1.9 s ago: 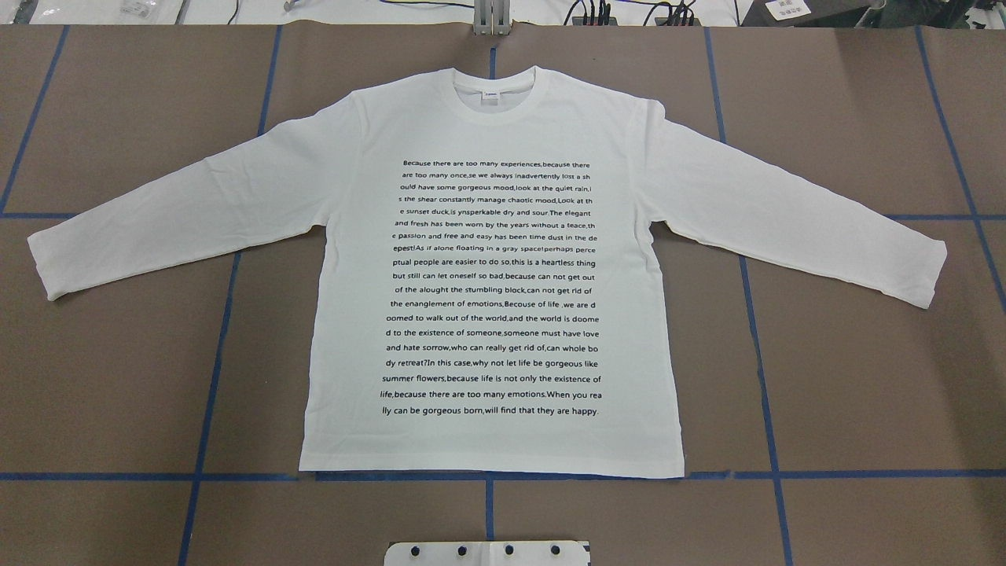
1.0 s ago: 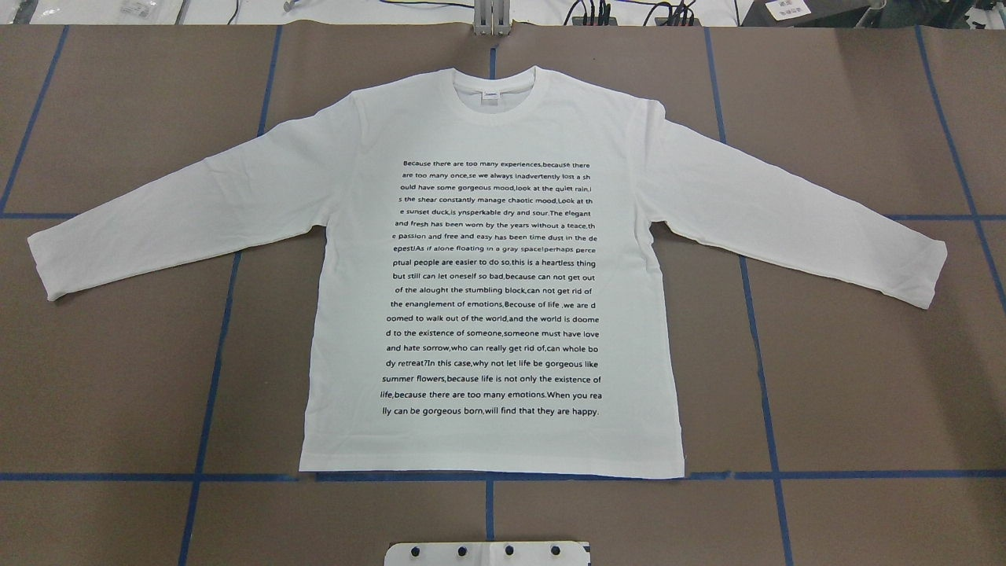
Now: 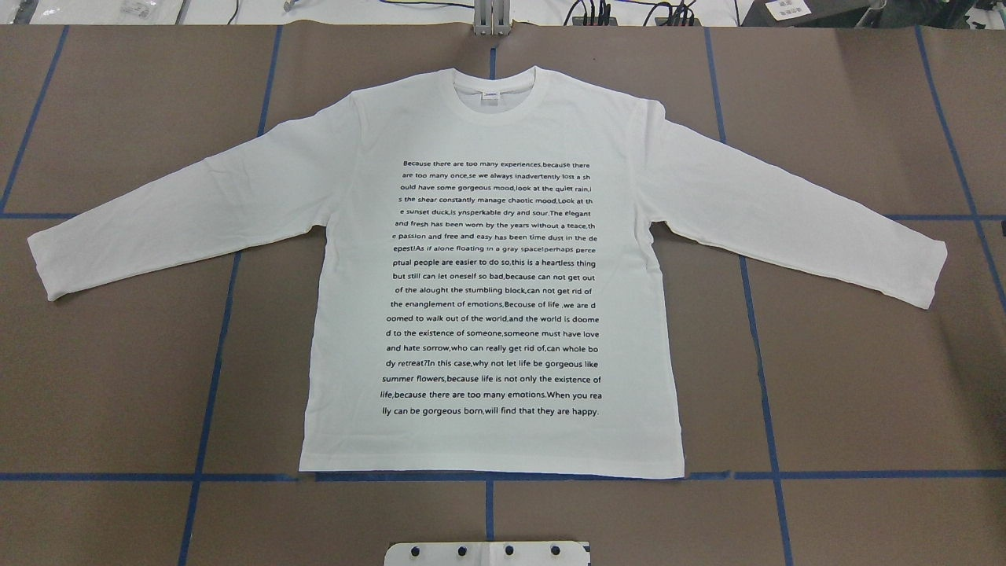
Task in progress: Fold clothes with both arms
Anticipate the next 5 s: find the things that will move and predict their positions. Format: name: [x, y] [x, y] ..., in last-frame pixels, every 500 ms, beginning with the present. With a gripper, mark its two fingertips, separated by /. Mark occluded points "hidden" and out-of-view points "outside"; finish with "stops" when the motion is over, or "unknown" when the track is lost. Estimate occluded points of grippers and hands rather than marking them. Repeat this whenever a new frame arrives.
white long-sleeve printed shirt: [490, 267] [490, 267] [490, 267] [490, 267] [490, 267] [490, 267] [490, 265] [485, 259] [463, 262] [452, 266] [451, 268]
robot's right gripper: [1004, 229]/outside [940, 245]/[990, 241] [924, 249]/[968, 245] [919, 256]/[959, 251] [921, 256]/[945, 253] [925, 238]/[926, 238] [929, 181]/[930, 181] [861, 81]/[862, 81] [694, 41]/[695, 41] [477, 48]/[478, 48] [378, 108]/[378, 109]

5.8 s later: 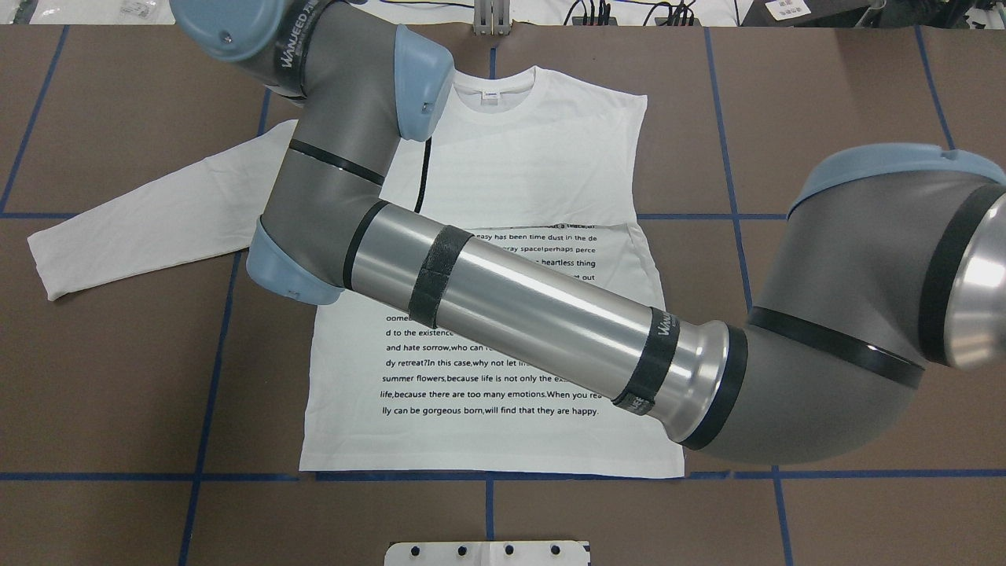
robot's left gripper: outside outside outside outside [4, 258]/[41, 292] [28, 277]/[62, 309] [36, 283]/[59, 304] [43, 286]/[63, 305] [51, 290]/[62, 301] [62, 289]/[62, 290] [80, 191]/[80, 191]
robot's right gripper: [317, 91]/[368, 106] [387, 46]/[453, 63] [532, 44]/[597, 49] [738, 83]/[798, 72] [894, 135]/[950, 121] [946, 168]/[1002, 153] [950, 171]/outside stops

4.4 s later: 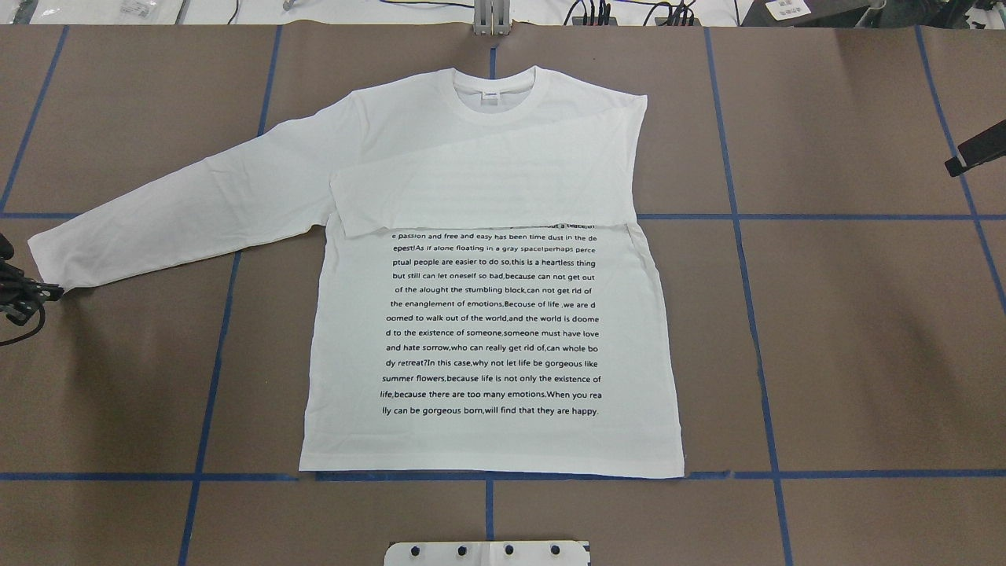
white long-sleeve printed shirt: [450, 272] [458, 270] [467, 268] [478, 268] [483, 271] [488, 275] stops
robot's left gripper: [59, 293]/[59, 294] [71, 226]/[71, 226] [125, 95]/[126, 95] [276, 11]/[276, 11] [475, 68]/[476, 68] [568, 164]/[570, 164] [574, 199]/[611, 213] [490, 159]/[542, 188] [350, 110]/[398, 148] [281, 94]/[324, 139] [263, 103]/[304, 147]
robot's right gripper: [950, 170]/outside [951, 172]/outside [959, 176]/outside [969, 174]/outside [978, 171]/outside [980, 171]/outside [978, 168]/outside [923, 149]/[977, 131] [760, 150]/[816, 135] [623, 165]/[681, 151] [536, 179]/[588, 170]

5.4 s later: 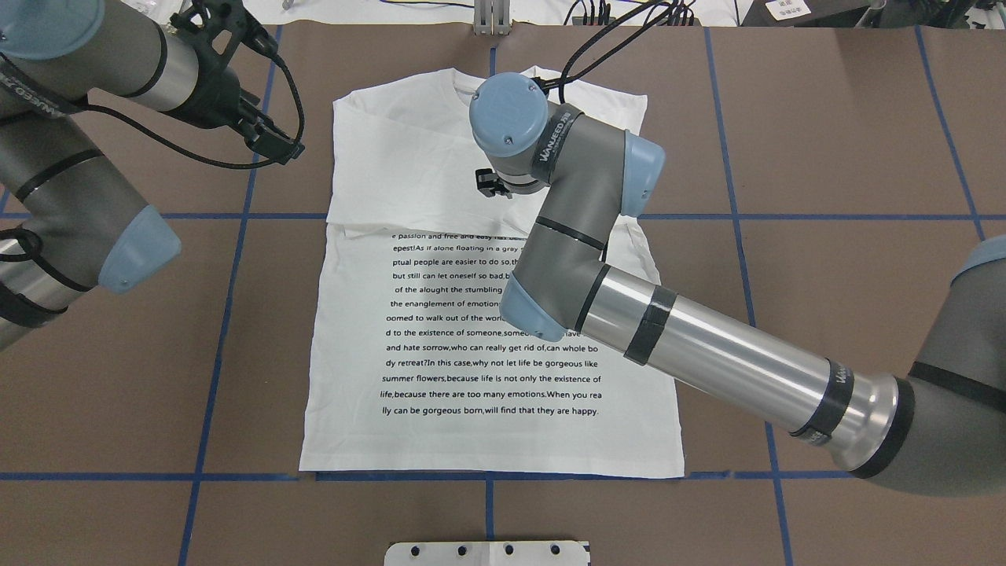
robot's left gripper: [258, 107]/[299, 151] [257, 108]/[298, 151] [257, 108]/[298, 152] [258, 109]/[299, 152] [258, 111]/[300, 153] [259, 111]/[301, 153] [260, 111]/[302, 153] [264, 111]/[306, 153] [266, 110]/[308, 152] [266, 110]/[308, 152] [237, 133]/[287, 165]
robot's right gripper: [511, 193]/[554, 185] [493, 214]/[532, 207] [490, 218]/[526, 212] [497, 217]/[521, 212] [502, 216]/[522, 211] [518, 210]/[519, 210] [559, 190]/[560, 190] [614, 169]/[615, 169] [641, 161]/[642, 161] [601, 160]/[640, 147] [589, 181]/[647, 172]

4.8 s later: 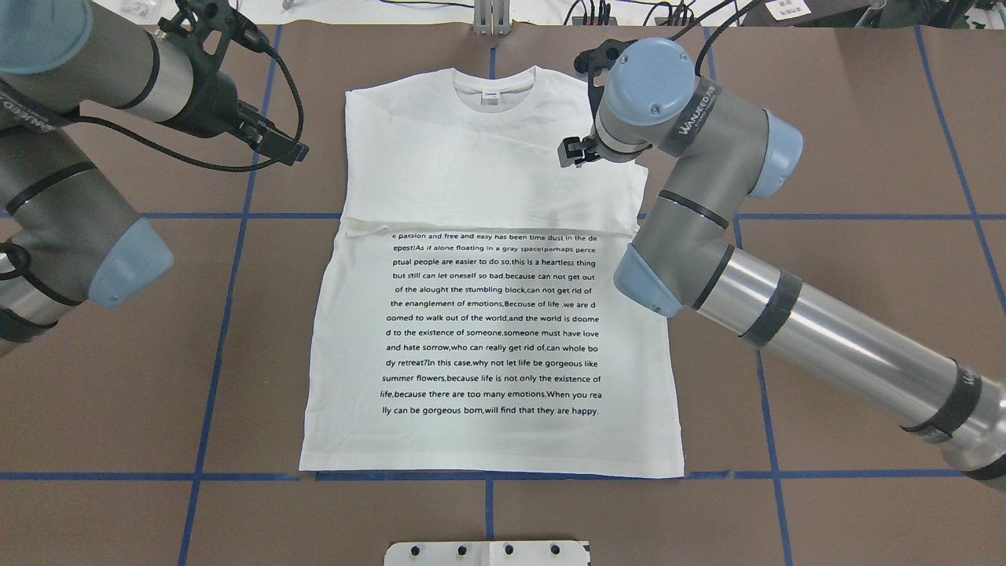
robot's left gripper: [256, 118]/[303, 154] [205, 189]/[258, 217] [217, 316]/[268, 335] [261, 421]/[312, 431] [290, 441]/[325, 447] [301, 444]/[331, 450] [307, 456]/[332, 461] [319, 460]/[328, 462] [332, 458]/[334, 459] stops
robot's right gripper: [580, 163]/[636, 151] [621, 244]/[682, 238] [640, 362]/[705, 363] [652, 397]/[718, 398] [653, 396]/[718, 396] [652, 395]/[717, 396] [652, 396]/[717, 397] [653, 397]/[718, 398] [654, 412]/[718, 416] [657, 441]/[720, 452] [657, 452]/[717, 462]

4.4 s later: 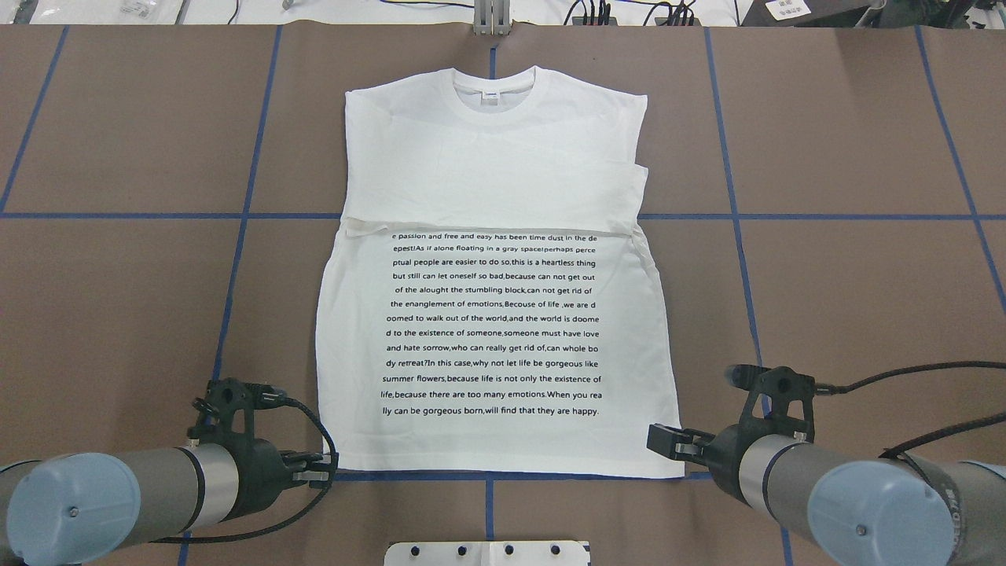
white long-sleeve printed shirt: [495, 280] [495, 280] [495, 280] [495, 280] [495, 280] [499, 290] [502, 315] [502, 319] [503, 259] [504, 246] [505, 244]
robot's left gripper: [335, 459]/[337, 459] [336, 458]/[338, 458] [337, 458]/[339, 458] [337, 457]/[339, 458] [338, 457]/[339, 458] [336, 458]/[338, 459] [294, 481]/[296, 481] [282, 414]/[284, 415] [276, 291]/[278, 292] [324, 267]/[326, 267] [325, 213]/[327, 214]
robot's right gripper: [657, 432]/[721, 442] [659, 452]/[721, 462] [651, 453]/[701, 462] [652, 456]/[691, 463] [652, 457]/[681, 462] [676, 458]/[678, 458] [736, 483]/[738, 484] [737, 423]/[740, 424] [731, 284]/[734, 285] [706, 235]/[709, 235] [707, 225]/[710, 226]

